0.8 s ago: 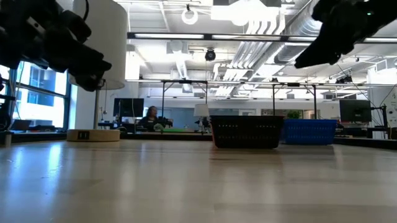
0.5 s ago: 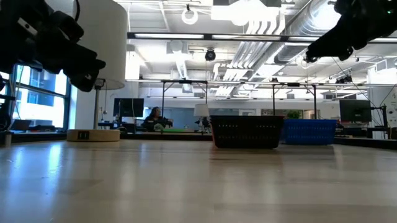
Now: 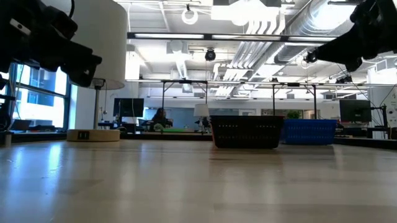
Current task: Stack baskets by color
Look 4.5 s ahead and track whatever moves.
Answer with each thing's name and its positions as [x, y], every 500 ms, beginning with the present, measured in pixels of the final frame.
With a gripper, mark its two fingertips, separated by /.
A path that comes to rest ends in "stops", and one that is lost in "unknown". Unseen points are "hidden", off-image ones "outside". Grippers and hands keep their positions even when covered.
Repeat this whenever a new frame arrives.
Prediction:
left gripper: [102, 59]/[92, 51] [99, 42]/[90, 34] [96, 25]/[87, 17] [98, 26]/[89, 18] [99, 27]/[91, 19] stops
right gripper: [313, 56]/[316, 50] [312, 65]/[315, 59] [311, 74]/[314, 68] stops

